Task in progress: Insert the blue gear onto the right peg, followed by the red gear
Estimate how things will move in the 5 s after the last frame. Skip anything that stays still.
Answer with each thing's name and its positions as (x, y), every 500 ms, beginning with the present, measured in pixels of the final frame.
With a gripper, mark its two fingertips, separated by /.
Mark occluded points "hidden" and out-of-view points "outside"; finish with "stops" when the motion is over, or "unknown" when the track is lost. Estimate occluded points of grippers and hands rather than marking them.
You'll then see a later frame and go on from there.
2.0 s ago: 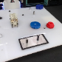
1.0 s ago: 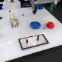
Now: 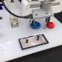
blue gear: (35, 25) (35, 25) (35, 25) (35, 25) (38, 24) (39, 23) (40, 24) (39, 29) (39, 34) (39, 35) (39, 35)
gripper: (29, 27)/(44, 25) (26, 24)/(42, 22) (25, 28)/(40, 27) (25, 28)/(40, 27) (28, 28)/(38, 27) (30, 24)/(41, 23) (29, 25)/(41, 24) (27, 31)/(40, 30) (26, 37)/(40, 36) (26, 38)/(40, 37) (26, 37)/(40, 36)

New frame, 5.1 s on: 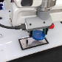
blue gear: (39, 35) (39, 35) (39, 34) (39, 35) (39, 35) (39, 35) (39, 35) (39, 35) (39, 37) (38, 39) (39, 39)
gripper: (26, 38)/(40, 36) (26, 38)/(41, 37) (26, 38)/(40, 36) (27, 37)/(41, 35) (27, 36)/(41, 35) (27, 39)/(41, 37) (27, 38)/(41, 37) (27, 37)/(41, 36) (26, 42)/(40, 40) (26, 43)/(39, 42) (26, 39)/(43, 37)

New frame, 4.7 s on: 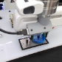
gripper: (27, 42)/(40, 40) (24, 40)/(43, 38) (23, 30)/(42, 28) (24, 21)/(40, 20) (27, 23)/(44, 21) (35, 25)/(52, 23) (39, 24)/(55, 22) (41, 24)/(55, 23) (40, 26)/(53, 25) (40, 28)/(54, 27) (41, 29)/(56, 28)

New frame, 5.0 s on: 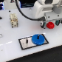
red gear: (50, 25) (50, 25) (50, 25) (53, 22) (51, 21) (48, 23) (44, 26) (43, 31) (41, 35) (40, 34) (40, 34)
gripper: (41, 29)/(56, 28) (39, 30)/(54, 29) (43, 30)/(52, 29) (47, 24)/(54, 24) (45, 23)/(53, 22) (39, 25)/(48, 24) (35, 28)/(44, 27) (34, 35)/(44, 34) (30, 38)/(41, 37) (30, 35)/(41, 34) (29, 37)/(39, 36)

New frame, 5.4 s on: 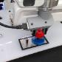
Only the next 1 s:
red gear: (40, 34) (40, 35) (39, 37)
gripper: (30, 37)/(40, 36) (29, 38)/(39, 37) (29, 42)/(38, 41)

